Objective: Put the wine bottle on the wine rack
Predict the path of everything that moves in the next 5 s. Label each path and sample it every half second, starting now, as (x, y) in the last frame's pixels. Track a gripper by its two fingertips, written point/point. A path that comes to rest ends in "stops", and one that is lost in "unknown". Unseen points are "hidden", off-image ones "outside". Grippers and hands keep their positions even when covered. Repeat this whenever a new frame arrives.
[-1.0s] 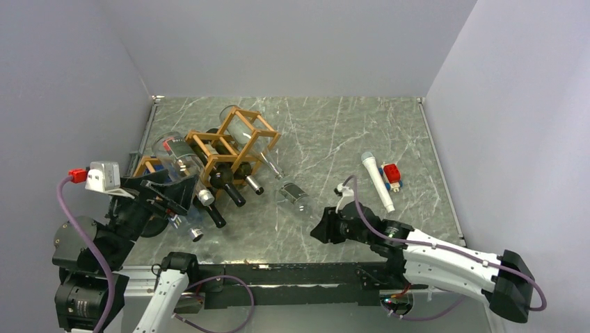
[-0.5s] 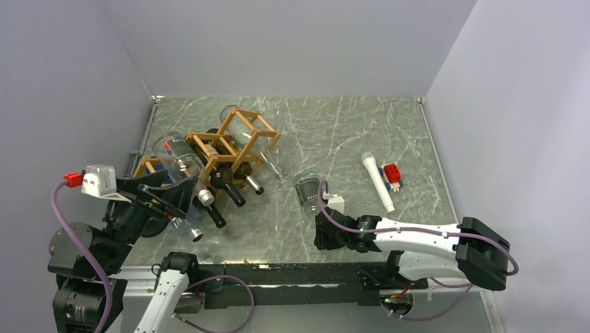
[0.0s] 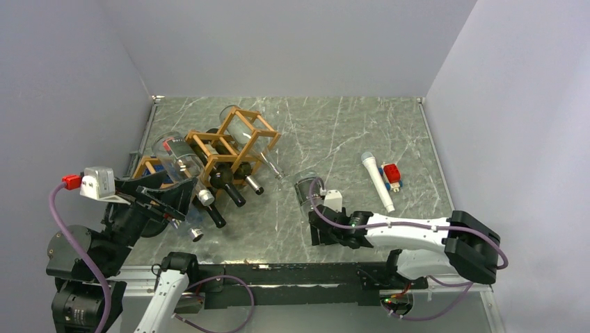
clear glass bottle with dark label: (311, 195) (311, 193) (312, 191) (315, 180) (284, 155) (251, 140) (230, 133) (225, 131) stops
robot's left gripper: (166, 171)/(194, 176) (164, 173)/(193, 178) (163, 174)/(192, 179) (163, 174)/(192, 179) (161, 174)/(190, 180) (161, 174)/(190, 180) (161, 174)/(190, 179) (161, 174)/(190, 179) (159, 174)/(189, 179) (133, 187)/(162, 176) (138, 207)/(165, 193)
robot's right gripper: (314, 236)/(332, 233) (313, 228)/(327, 225) (317, 225)/(326, 223) (323, 217)/(332, 215) (299, 189)/(308, 184) (252, 164)/(261, 158) (239, 158)/(248, 154) (237, 162)/(246, 159) (224, 149)/(249, 139) (273, 145)/(302, 134) (344, 167)/(374, 164)

